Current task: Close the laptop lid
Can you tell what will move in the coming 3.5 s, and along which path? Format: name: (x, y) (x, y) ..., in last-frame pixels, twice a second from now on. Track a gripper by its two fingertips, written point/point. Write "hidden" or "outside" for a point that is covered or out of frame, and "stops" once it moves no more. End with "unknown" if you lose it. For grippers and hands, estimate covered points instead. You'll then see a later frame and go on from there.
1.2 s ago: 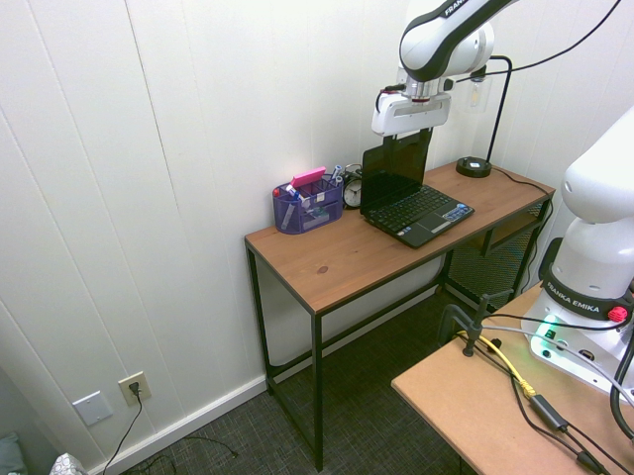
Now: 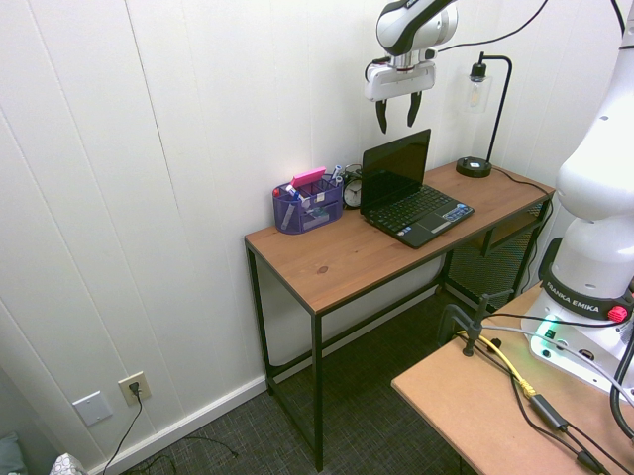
black laptop: (408, 192) (408, 192) (408, 192) (409, 192) (412, 195) (417, 204) (419, 211) (419, 214)
robot gripper with black fingers: (384, 134)/(409, 127) (380, 144)/(400, 140) (385, 144)/(395, 142) (393, 144)/(396, 143) (403, 159)/(406, 158) (423, 179)/(426, 178) (437, 199)/(440, 198) (443, 213)/(446, 213)

